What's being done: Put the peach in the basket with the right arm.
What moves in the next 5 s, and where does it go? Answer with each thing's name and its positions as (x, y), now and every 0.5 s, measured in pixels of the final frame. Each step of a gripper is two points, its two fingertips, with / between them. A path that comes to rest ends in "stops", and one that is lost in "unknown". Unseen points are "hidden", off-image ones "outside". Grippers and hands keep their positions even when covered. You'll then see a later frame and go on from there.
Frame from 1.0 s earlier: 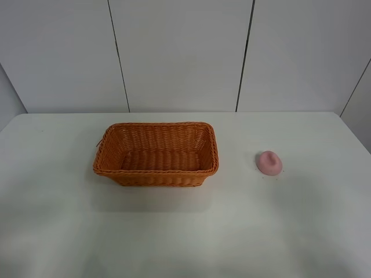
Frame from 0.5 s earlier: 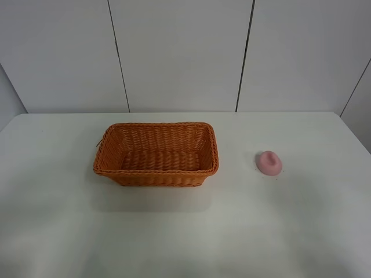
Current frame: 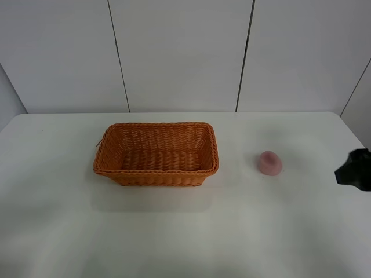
pink peach: (270, 163) (270, 163) (270, 163) (270, 163) (270, 162) (272, 155) (274, 96) (234, 100) (198, 116) (164, 141) (164, 157)
black robot gripper: (338, 181)/(370, 190) (284, 146)/(323, 143) (267, 153)/(302, 148) (255, 161)/(289, 155) (253, 169)/(283, 165) (266, 152)/(272, 158) (269, 93)/(274, 100) (228, 97)/(233, 104) (190, 113)/(197, 119) (156, 139)/(164, 144) (150, 157)/(175, 146)

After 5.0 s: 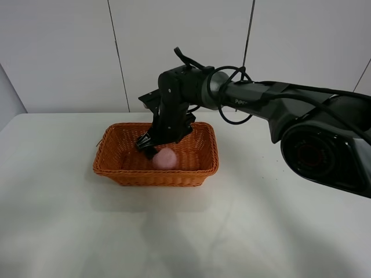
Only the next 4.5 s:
black robot gripper: (150, 158)/(176, 146) (143, 123)/(177, 105) (151, 107)/(185, 89) (230, 85)/(264, 76) (283, 81)/(320, 76) (299, 90)/(342, 86) (346, 161)/(365, 158) outside outside outside

